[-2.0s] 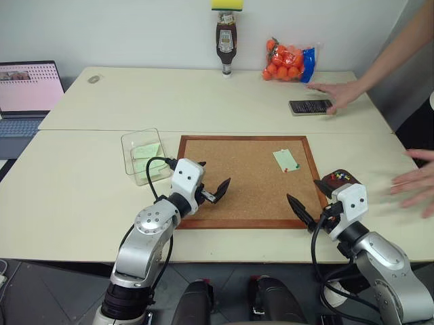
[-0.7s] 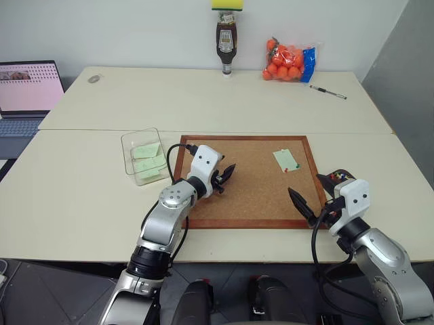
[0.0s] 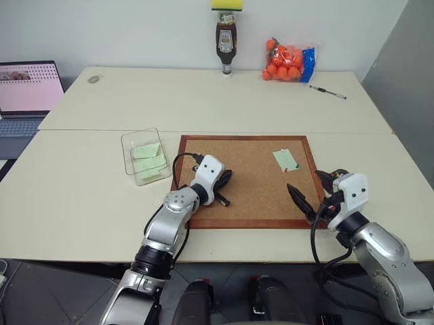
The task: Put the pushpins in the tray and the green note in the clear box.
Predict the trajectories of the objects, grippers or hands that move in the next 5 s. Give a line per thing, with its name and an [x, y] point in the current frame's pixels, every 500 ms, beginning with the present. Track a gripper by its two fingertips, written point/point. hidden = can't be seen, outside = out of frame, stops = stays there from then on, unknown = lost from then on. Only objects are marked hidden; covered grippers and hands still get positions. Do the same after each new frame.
left gripper: [229, 170]/[232, 171] [233, 170]/[235, 171] [234, 170]/[237, 171] [234, 170]/[237, 171] [235, 169]/[237, 171] [235, 170]/[238, 172] [235, 171]/[238, 173] [239, 172]/[241, 173] stops
right gripper: [287, 183]/[315, 171] [276, 150]/[301, 141] [273, 148]/[290, 144] [279, 148]/[286, 145] [283, 143]/[286, 142] [309, 160]/[312, 159] [337, 178]/[340, 177] [340, 181]/[344, 179] [332, 181]/[346, 173] [304, 164]/[316, 161] [296, 162]/[307, 160]

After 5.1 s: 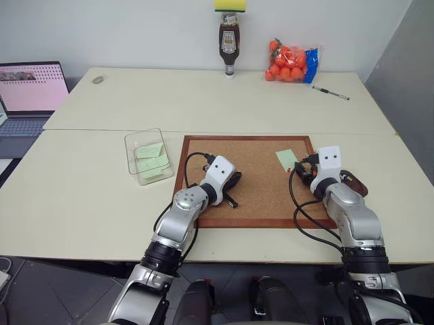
green paper note: [289, 160] [289, 160] [289, 160] [289, 160] [289, 160] [289, 160] [289, 160] [289, 160] [289, 160] [289, 154] [290, 144]
right gripper: [295, 162]/[306, 160] [300, 164]/[302, 162] [314, 166]/[317, 165] [332, 169]/[335, 168] [339, 180]/[344, 177] [335, 181]/[345, 177] [309, 173]/[325, 170] [278, 168]/[292, 165] [287, 169]/[290, 167] [286, 159]/[289, 158] [283, 143]/[286, 142]

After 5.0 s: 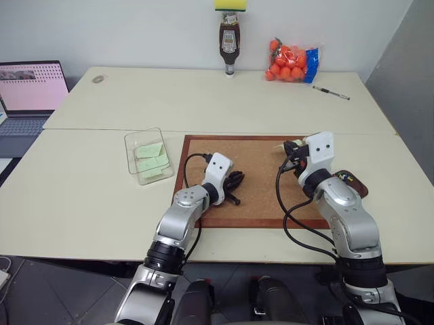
green paper note: [290, 144] [288, 146] [275, 150] [271, 152] [268, 154] [273, 155] [288, 155] [288, 153] [279, 152] [273, 150] [273, 146]
left gripper: [242, 172]/[245, 175] [248, 157]/[259, 173] [258, 146]/[269, 169] [263, 148]/[269, 160] [263, 154]/[265, 157] [265, 156]/[268, 159] [269, 149]/[274, 157] [269, 145]/[277, 157] [273, 142]/[281, 154] [274, 144]/[282, 153] [275, 147]/[280, 153]
right gripper: [283, 143]/[286, 142] [279, 144]/[281, 143] [267, 148]/[270, 147] [262, 150]/[265, 148] [265, 146]/[268, 145] [279, 140]/[281, 139] [296, 137]/[298, 136] [295, 135]/[298, 134] [284, 135]/[287, 134] [277, 134]/[280, 132] [281, 128]/[284, 127]

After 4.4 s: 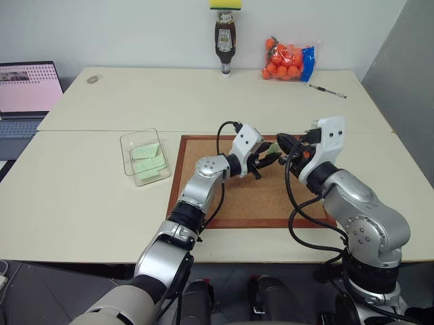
green paper note: [273, 150] [273, 147] [274, 144] [275, 142] [274, 142] [276, 142] [280, 146] [270, 147] [261, 145] [257, 143] hidden
left gripper: [273, 143]/[282, 153] [275, 146]/[281, 153] [276, 150]/[279, 152] [275, 151]/[277, 153] [271, 151]/[273, 153] [268, 153]/[270, 155] [262, 156]/[264, 158] [257, 146]/[262, 152] [253, 132]/[266, 148] [259, 126]/[271, 144] [263, 131]/[267, 136]
right gripper: [277, 135]/[279, 133] [281, 129]/[283, 128] [285, 124]/[287, 123] [289, 123]/[291, 121] [289, 125]/[291, 124] [291, 125]/[293, 124] [289, 125]/[291, 124] [276, 127]/[278, 126] [266, 127]/[268, 125] [261, 124]/[264, 123] [259, 124]/[261, 122]

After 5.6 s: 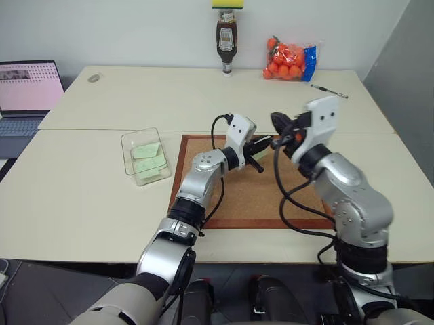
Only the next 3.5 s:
green paper note: [261, 147] [259, 144] [261, 145] [260, 145] hidden hidden [145, 152] [146, 152]
left gripper: [271, 135]/[273, 139] [271, 136]/[271, 139] [272, 137]/[273, 140] [250, 133]/[251, 135] [194, 120]/[197, 122] [142, 120]/[147, 122] [123, 141]/[132, 142] [113, 141]/[136, 139]
right gripper: [271, 114]/[273, 112] [320, 153]/[323, 151] [337, 178]/[344, 175] [314, 174]/[327, 165] [263, 159]/[277, 144] [223, 151]/[237, 131] [210, 150]/[222, 129] [208, 153]/[220, 132]

